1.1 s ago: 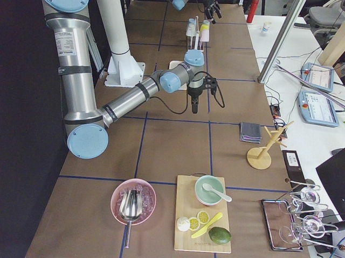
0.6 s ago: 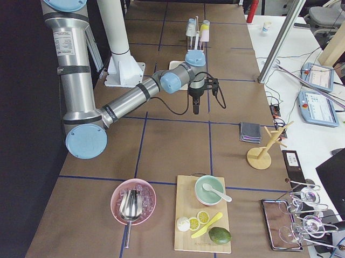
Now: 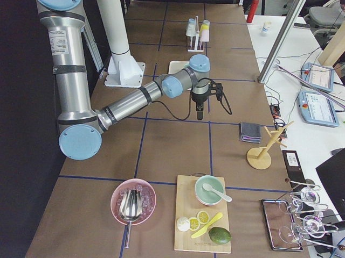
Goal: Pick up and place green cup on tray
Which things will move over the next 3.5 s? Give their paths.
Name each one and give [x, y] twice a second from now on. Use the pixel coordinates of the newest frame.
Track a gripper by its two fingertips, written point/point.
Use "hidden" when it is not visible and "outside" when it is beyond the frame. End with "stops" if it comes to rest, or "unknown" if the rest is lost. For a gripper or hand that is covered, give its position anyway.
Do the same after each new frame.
robot's right gripper: [199, 105]/[199, 118] [200, 125]/[202, 141] [198, 152]/[201, 170] [191, 169]/[192, 189] stops

